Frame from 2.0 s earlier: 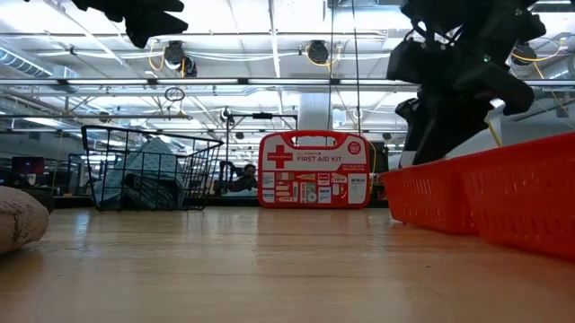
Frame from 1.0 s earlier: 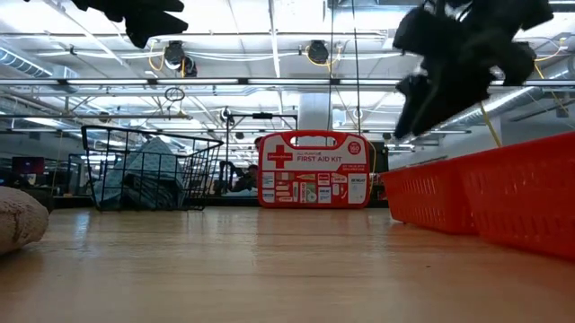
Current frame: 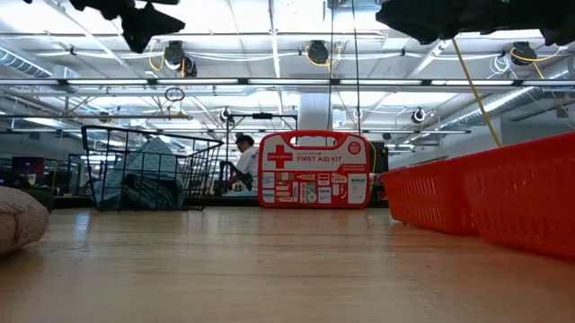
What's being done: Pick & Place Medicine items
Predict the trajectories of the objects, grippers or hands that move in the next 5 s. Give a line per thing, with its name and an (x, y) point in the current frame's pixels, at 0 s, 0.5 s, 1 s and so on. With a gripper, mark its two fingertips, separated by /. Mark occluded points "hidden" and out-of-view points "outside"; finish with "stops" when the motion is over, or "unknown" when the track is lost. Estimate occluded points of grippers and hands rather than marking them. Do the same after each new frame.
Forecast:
translucent pill bottle with white cap: hidden hidden hidden hidden hidden hidden (203, 64) (243, 87) (284, 130) (310, 135) (319, 133)
robot's left gripper: (185, 25)/outside (34, 108)/outside outside outside outside outside (163, 108)/(151, 102) (250, 111)/(250, 103) (291, 151)/(293, 148) (317, 157)/(321, 155) (322, 153)/(326, 151)
robot's right gripper: (383, 11)/(380, 19) (378, 34)/(377, 39) (376, 41)/(376, 46) (376, 43)/(376, 48) (376, 43)/(376, 48) (376, 43)/(376, 48) (376, 43)/(376, 48) (376, 42)/(376, 47) (348, 67)/(349, 75) (321, 106)/(320, 116) (324, 118)/(323, 123)

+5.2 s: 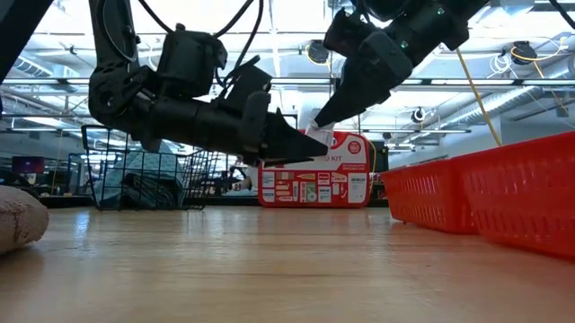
translucent pill bottle with white cap: (319, 134) (358, 103) (395, 127) (432, 151) (454, 165) hidden hidden hidden hidden hidden hidden
robot's left gripper: (322, 153)/(326, 149) (320, 159)/(327, 150) (318, 166)/(325, 158) (318, 166)/(325, 157) (318, 166)/(325, 157) (318, 166)/(325, 157) (318, 166)/(325, 157) (255, 126)/(257, 109) (14, 140)/(38, 122) outside outside
robot's right gripper: (324, 117)/(323, 120) (367, 86)/(364, 91) (449, 93)/(441, 100) (456, 135)/(448, 140) (452, 149)/(444, 154) (455, 168)/(446, 170) (457, 161)/(441, 165) (418, 81)/(409, 88) (399, 55)/(393, 57) (397, 60)/(391, 62) (396, 60)/(391, 61)

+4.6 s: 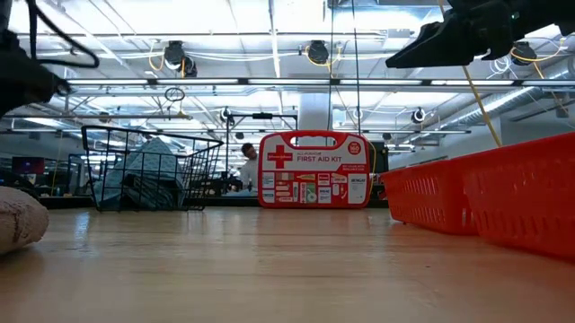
white plastic medicine bottle: hidden hidden hidden hidden (7, 192) (58, 184) (121, 173) (185, 163) (222, 172) (252, 186) (270, 195)
robot's left gripper: outside outside outside outside outside (43, 175)/(53, 177) (141, 167)/(145, 163) (189, 150)/(192, 144) (241, 162)/(241, 159) (265, 184)/(265, 183) (264, 176)/(264, 173)

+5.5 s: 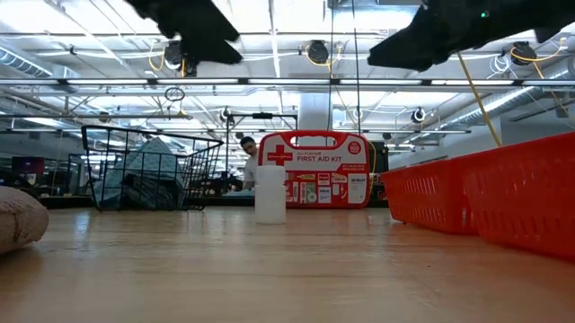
white plastic medicine bottle: (270, 195) (270, 195) (270, 195) (270, 195) (271, 195) (280, 190) (363, 141) (436, 129) (461, 176) hidden hidden
robot's left gripper: (244, 61)/(237, 40) (209, 53)/(208, 34) (210, 65)/(210, 48) stops
robot's right gripper: (372, 52)/(372, 60) (310, 85)/(309, 93) (285, 144)/(282, 151) (275, 152)/(273, 160) (280, 161)/(279, 163) (282, 162)/(281, 164) (365, 75)/(360, 80) (448, 104)/(437, 109) (463, 149)/(450, 151) (477, 159)/(456, 162) (451, 50)/(431, 68)

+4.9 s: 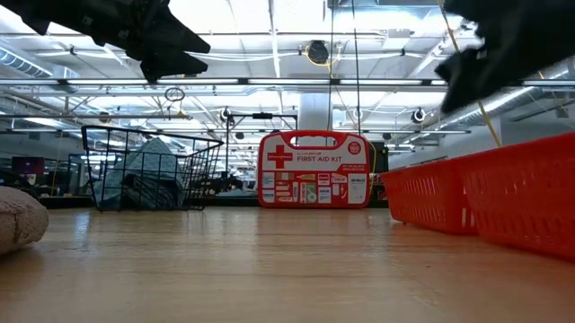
dark pink bottle: hidden hidden hidden hidden hidden hidden hidden (296, 6) (315, 22) (313, 31) (358, 11)
robot's left gripper: (210, 66)/(210, 47) (211, 62)/(212, 38) (119, 76)/(83, 45) outside outside outside outside outside (330, 2)/outside (329, 14)/(330, 2) (328, 9)/outside
robot's right gripper: (465, 83)/(442, 99) (414, 1)/(404, 14) outside/(399, 9) outside/(394, 7) (399, 3)/(391, 18) (379, 3)/(373, 21) outside/(369, 12) outside/(355, 2) outside outside outside

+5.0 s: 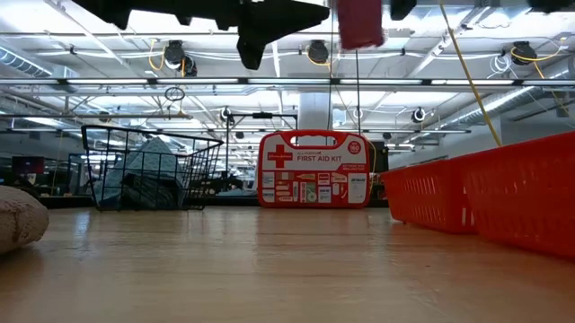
dark pink bottle: (358, 11) hidden hidden hidden hidden hidden (573, 37) hidden hidden hidden hidden
robot's left gripper: (328, 9)/outside (326, 25)/outside (327, 28)/(329, 5) (326, 35)/(327, 15) (326, 35)/(327, 15) (326, 35)/(327, 15) (326, 35)/(327, 16) (326, 35)/(327, 16) (326, 35)/(327, 16) (326, 34)/(327, 15) (231, 60)/(225, 44)
robot's right gripper: outside outside outside outside outside outside outside/(555, 49) outside/(520, 68) outside/(498, 54) outside/(423, 32) (379, 7)/(373, 32)

